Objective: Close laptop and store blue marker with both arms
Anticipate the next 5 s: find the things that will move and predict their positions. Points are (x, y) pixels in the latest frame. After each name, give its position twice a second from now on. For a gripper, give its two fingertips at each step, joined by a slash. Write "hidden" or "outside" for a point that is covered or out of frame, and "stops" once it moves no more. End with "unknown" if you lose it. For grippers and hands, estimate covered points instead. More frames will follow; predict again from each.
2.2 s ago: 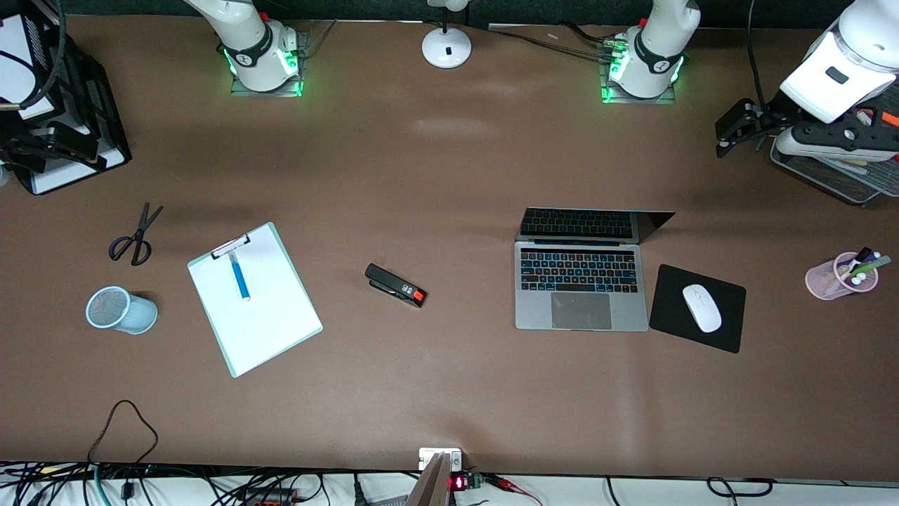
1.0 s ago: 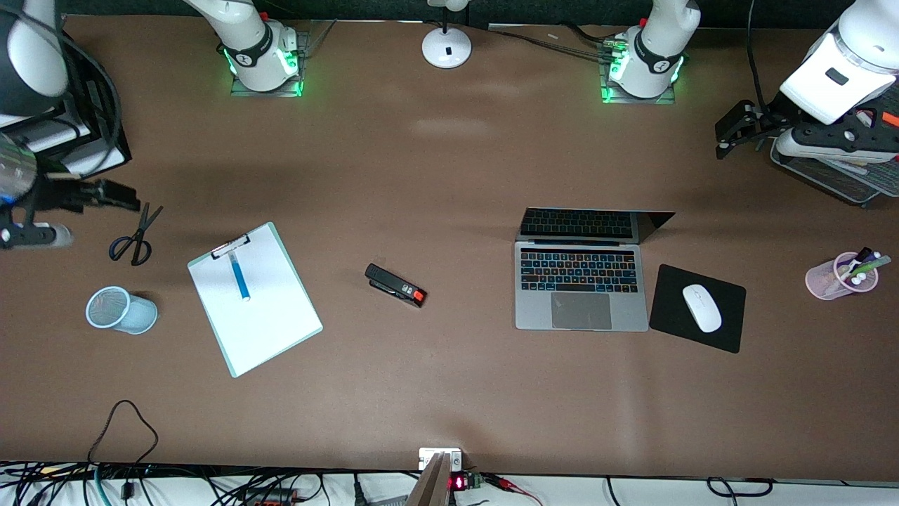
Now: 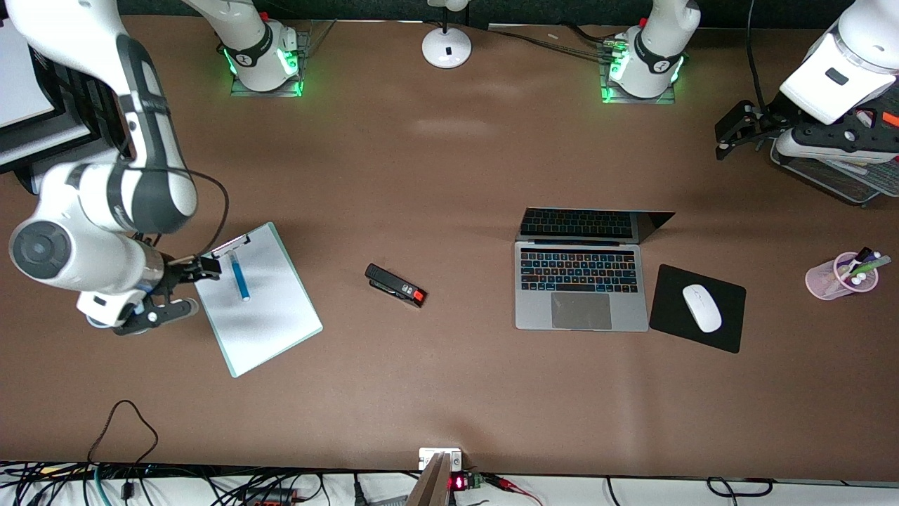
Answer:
blue marker: (239, 275) (239, 275) (239, 275) (239, 275) (239, 275) (239, 275) (239, 275) (239, 275) (238, 275) (226, 275) (214, 275)
robot's left gripper: (719, 156)/(777, 161) (711, 162)/(769, 167) (694, 174)/(749, 180) (682, 188)/(733, 193) (683, 191)/(734, 195) (671, 189)/(720, 193) (633, 177)/(680, 178) (607, 186)/(651, 187) (593, 206)/(635, 207) (589, 220)/(631, 222) (582, 232)/(623, 233)
robot's right gripper: (173, 291)/(215, 278) (202, 306)/(240, 290) (213, 311)/(249, 294) (222, 307)/(251, 294) (228, 302)/(251, 291) (231, 300)/(249, 292) (232, 300)/(249, 292) (234, 300)/(249, 292) (237, 298)/(246, 294) (238, 298)/(245, 294) (235, 305)/(242, 302)

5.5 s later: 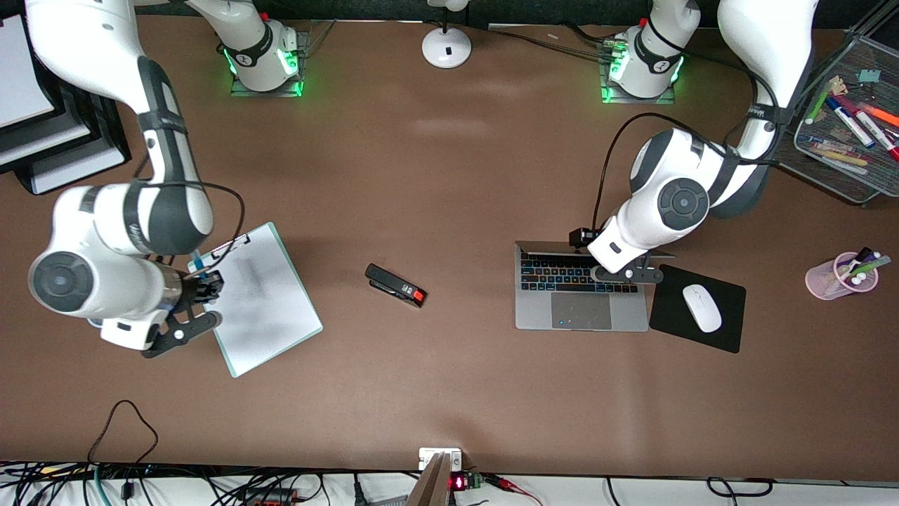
blue marker: (202, 274) (155, 293) (108, 312) (95, 325) (94, 329) (99, 333) (101, 323) (103, 307) (107, 300) stops
robot's left gripper: (577, 245)/(617, 246) (570, 258)/(609, 260) (564, 271)/(601, 272) (561, 275)/(598, 276) (558, 280)/(594, 280) (556, 283)/(592, 284) (569, 295)/(605, 295) (628, 296)/(669, 292) (690, 281)/(738, 274) (751, 254)/(811, 243) (760, 237)/(823, 228)
robot's right gripper: (207, 298)/(215, 294) (160, 303)/(168, 297) (115, 321)/(122, 314) (101, 334)/(108, 325) (106, 335)/(113, 326) (111, 343)/(117, 335) (118, 332)/(122, 324) (115, 314)/(118, 305) (120, 303)/(122, 295) stops

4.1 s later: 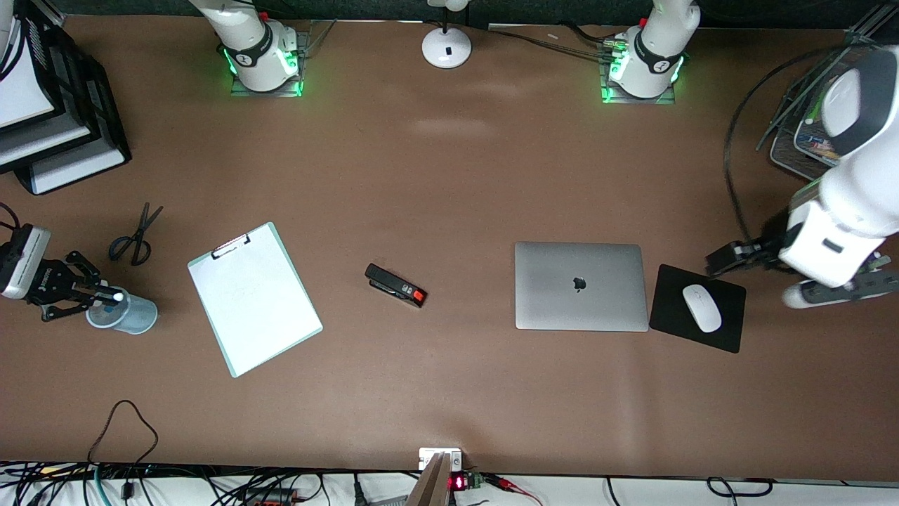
robot's left gripper: (710, 275)/(761, 266) (752, 248)/(813, 236) (768, 227)/(832, 220) (769, 187)/(834, 184) (766, 137)/(829, 136) (761, 136)/(823, 136) (756, 151)/(817, 151) (747, 150)/(807, 152) stops
robot's right gripper: (120, 303)/(122, 295) (119, 301)/(122, 294) (123, 300)/(125, 293) (123, 299)/(125, 292) (111, 308)/(122, 281) (84, 315)/(106, 271) (97, 298)/(127, 254) (119, 267)/(157, 240) (119, 233)/(165, 222) (46, 188)/(102, 186) (38, 190)/(94, 193)

